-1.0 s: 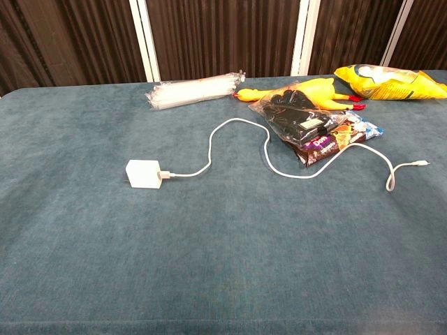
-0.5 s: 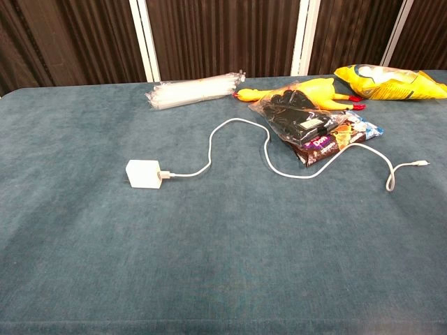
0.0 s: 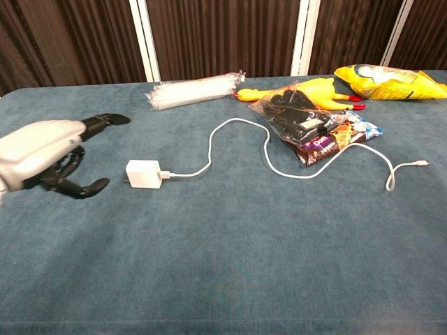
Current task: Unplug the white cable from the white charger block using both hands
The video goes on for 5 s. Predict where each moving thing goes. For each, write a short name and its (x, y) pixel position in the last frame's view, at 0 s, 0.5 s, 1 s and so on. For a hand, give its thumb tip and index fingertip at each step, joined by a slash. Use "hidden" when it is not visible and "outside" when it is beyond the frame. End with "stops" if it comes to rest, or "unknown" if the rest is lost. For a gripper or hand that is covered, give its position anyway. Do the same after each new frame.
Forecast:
white charger block: (144, 174) (144, 174) (145, 174) (148, 176) (156, 179) (162, 183) (168, 179) (173, 178) (172, 178) stops
left robot hand: (108, 180)/(129, 121) (135, 185)/(145, 150) (139, 187)/(149, 161) (145, 188)/(151, 161) (154, 193)/(161, 161) (159, 199)/(167, 163) (167, 196)/(174, 159) (171, 195)/(178, 158) stops
right robot hand: outside outside outside outside outside (318, 144)/(306, 113) (248, 173)/(243, 151) (223, 181)/(221, 163) (211, 180)/(213, 167) (201, 178)/(204, 167) (197, 176)/(202, 167)

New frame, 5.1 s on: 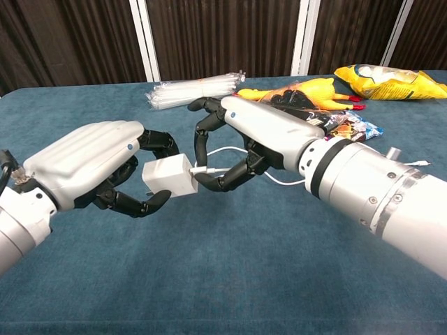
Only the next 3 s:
white charger block: (170, 176) (167, 174) (151, 172) (132, 189) (134, 195) stops
white cable: (295, 165) (297, 164) (303, 163) (320, 165) (323, 167) stops
left robot hand: (170, 193)/(177, 156) (166, 190)/(174, 154) (149, 187)/(158, 155) (130, 202)/(139, 176) (127, 204)/(144, 169) (121, 202)/(149, 153) outside
right robot hand: (196, 176)/(202, 167) (209, 171)/(215, 162) (253, 163)/(257, 153) (317, 173)/(316, 165) (328, 176)/(308, 147) (337, 184)/(308, 124) outside

